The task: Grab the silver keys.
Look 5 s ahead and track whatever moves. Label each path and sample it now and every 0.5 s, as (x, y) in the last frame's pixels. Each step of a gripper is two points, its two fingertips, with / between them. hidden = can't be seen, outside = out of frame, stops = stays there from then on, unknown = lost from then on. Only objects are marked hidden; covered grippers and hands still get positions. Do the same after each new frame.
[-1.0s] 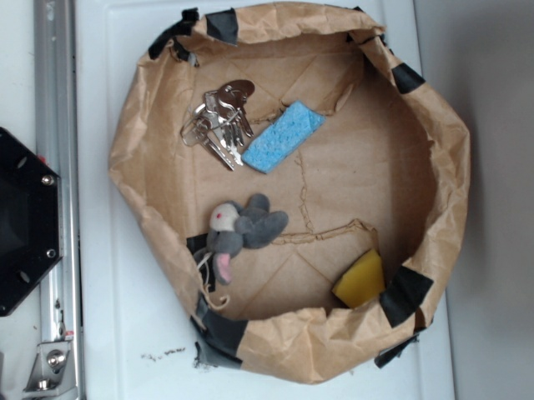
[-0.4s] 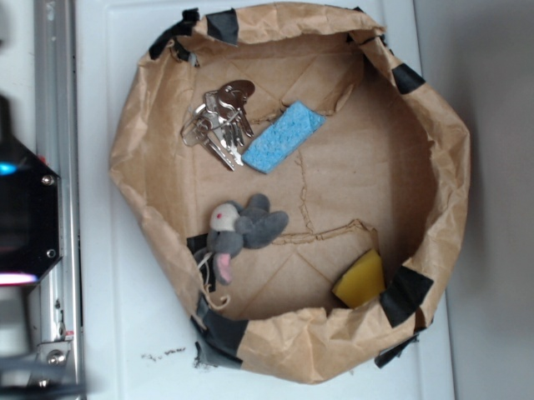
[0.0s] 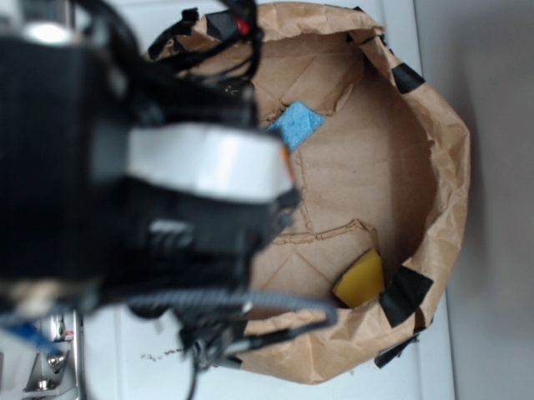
silver keys: (219, 123) (219, 123) hidden hidden hidden hidden hidden (220, 123) (222, 124) (234, 149) (238, 164)
gray plush bunny: (241, 231) (241, 231) (241, 231) (240, 230) (234, 225) (228, 222) (228, 223) (227, 224) (229, 223) (291, 239) (305, 245)
blue sponge: (283, 138) (283, 138) (283, 138) (283, 138) (283, 138) (283, 138) (283, 138) (283, 138) (283, 138) (292, 133) (294, 132)
black robot gripper: (204, 125)/(199, 271) (223, 112)/(219, 240) (228, 106)/(224, 226) (230, 100)/(226, 216) (233, 93)/(230, 205) (222, 85)/(224, 197) (224, 83)/(225, 192) (205, 76)/(214, 181) (209, 82)/(219, 177) (227, 118)/(232, 153) (235, 126)/(238, 148)

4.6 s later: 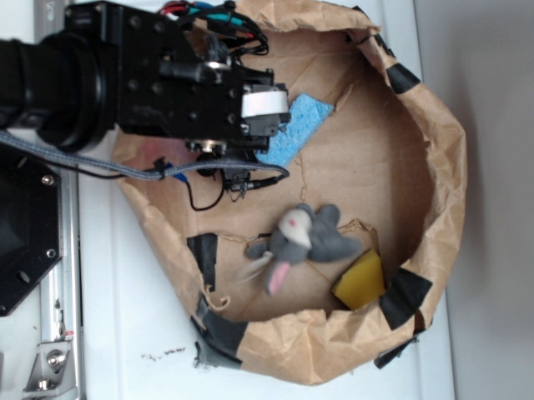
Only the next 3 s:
silver keys: (236, 154) (239, 166) (242, 178) hidden hidden hidden (307, 190)
gray plush bunny: (304, 242) (305, 246) (307, 251) stops
black robot gripper: (231, 125)/(234, 148) (236, 126)/(239, 148) (242, 126)/(244, 148) (252, 142)/(254, 163) (265, 167)/(268, 188) (285, 159)/(284, 181) (296, 155)/(294, 177)

